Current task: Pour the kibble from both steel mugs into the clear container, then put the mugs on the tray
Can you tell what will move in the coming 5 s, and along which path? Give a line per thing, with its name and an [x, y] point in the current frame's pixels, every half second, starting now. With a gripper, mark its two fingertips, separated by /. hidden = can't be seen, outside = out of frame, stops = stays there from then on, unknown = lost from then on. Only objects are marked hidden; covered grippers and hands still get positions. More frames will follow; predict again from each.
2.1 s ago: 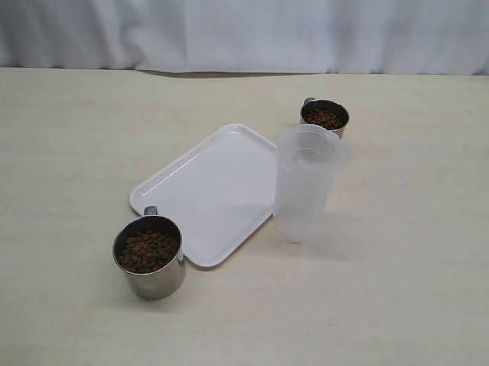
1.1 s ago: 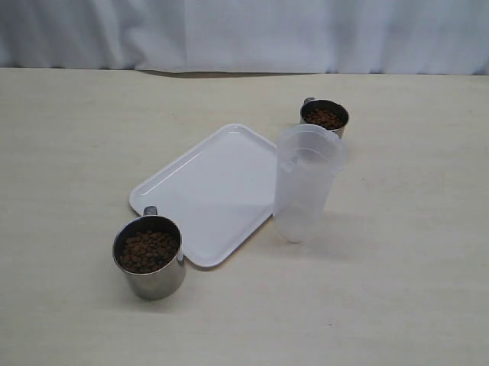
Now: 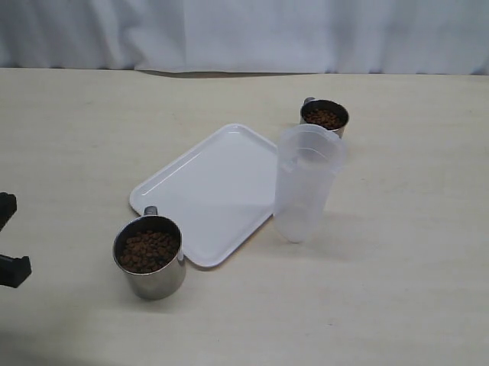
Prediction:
robot's left gripper: [8, 198]/[8, 198] [35, 246]/[35, 246] [58, 226]/[58, 226] [68, 221]/[68, 221] [57, 259]/[57, 259] [81, 257]/[81, 257] [102, 272]/[102, 272] [92, 241]/[113, 270] [93, 248]/[114, 276] [105, 273]/[122, 303] [96, 240]/[127, 274]

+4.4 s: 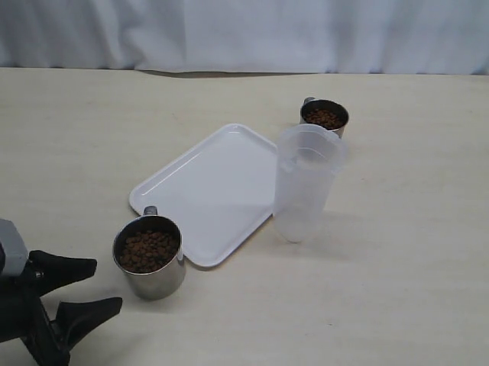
robot's left gripper: [94, 266]/[113, 293] [98, 244]/[128, 279] [95, 239]/[126, 272] [94, 245]/[124, 282] [95, 245]/[123, 285] [100, 235]/[128, 278] [95, 233]/[124, 275] [109, 223]/[134, 267] [109, 233]/[132, 277] [137, 251]/[153, 296] [141, 254]/[155, 301]

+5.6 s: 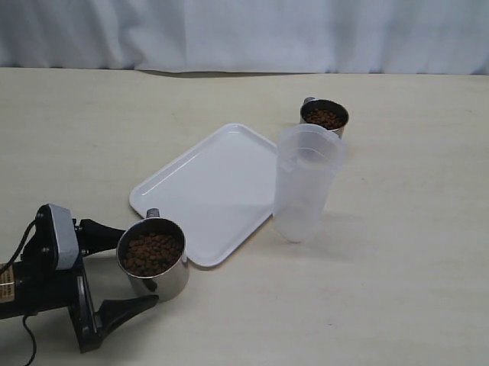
steel mug with kibble: [154, 257] [153, 253] [152, 249] [153, 251] [154, 253] [145, 240] [120, 204] [117, 140] [155, 120] [193, 101] [231, 82]
robot's left gripper: [140, 245]/[154, 290] [145, 231]/[160, 274] [149, 236]/[162, 280] [160, 233]/[173, 278] [158, 231]/[172, 274] [162, 239]/[172, 278] [127, 196]/[142, 232] [116, 124]/[138, 151] [171, 104]/[197, 134] [210, 64]/[242, 99] [220, 70]/[248, 112]

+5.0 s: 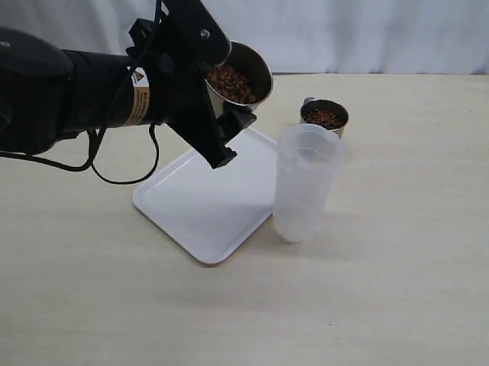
steel mug with kibble: [231, 82] [234, 81] [238, 79] [241, 78] [244, 77] [247, 77] [244, 78] [232, 83] [251, 77] [262, 92] [270, 84]
robot's left gripper: [220, 70]/[248, 112] [218, 45]/[246, 89] [216, 56]/[241, 100] [233, 66]/[255, 111] [226, 61]/[249, 107] [236, 72]/[253, 119] [228, 62]/[241, 111] [222, 64]/[235, 114] [239, 46]/[251, 99] [257, 78]/[263, 129] [265, 58]/[272, 110]

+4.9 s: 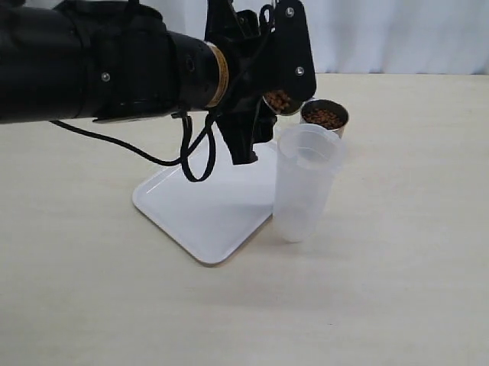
steel mug with kibble: [269, 82] [273, 91] [274, 94] [275, 93] [277, 92] [279, 91] [280, 90] [281, 89] [282, 86] [285, 80] [287, 76]
robot's left gripper: [265, 58]/[272, 110] [274, 66]/[276, 120] [275, 58]/[276, 111] [272, 72]/[269, 123] [276, 75]/[271, 126] [272, 72]/[266, 123] [272, 71]/[266, 122] [276, 67]/[269, 118] [292, 69]/[280, 120] [289, 63]/[276, 114] [292, 58]/[277, 109]

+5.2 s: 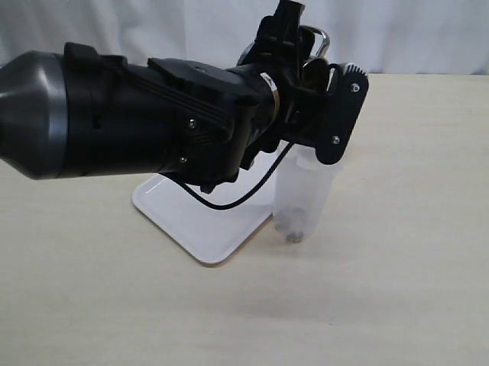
steel mug with kibble: [288, 75] [293, 71] [294, 69] [295, 68] [296, 66] [296, 65] [296, 63] [299, 60] [302, 58] [304, 55] [305, 55]
robot's left gripper: [294, 56]/[278, 107] [302, 52]/[284, 102] [303, 50]/[284, 100] [305, 49]/[284, 98] [306, 48]/[283, 98] [308, 45]/[284, 94] [309, 43]/[283, 91] [308, 43]/[281, 90] [322, 40]/[291, 87] [322, 39]/[291, 86] [321, 38]/[287, 83]

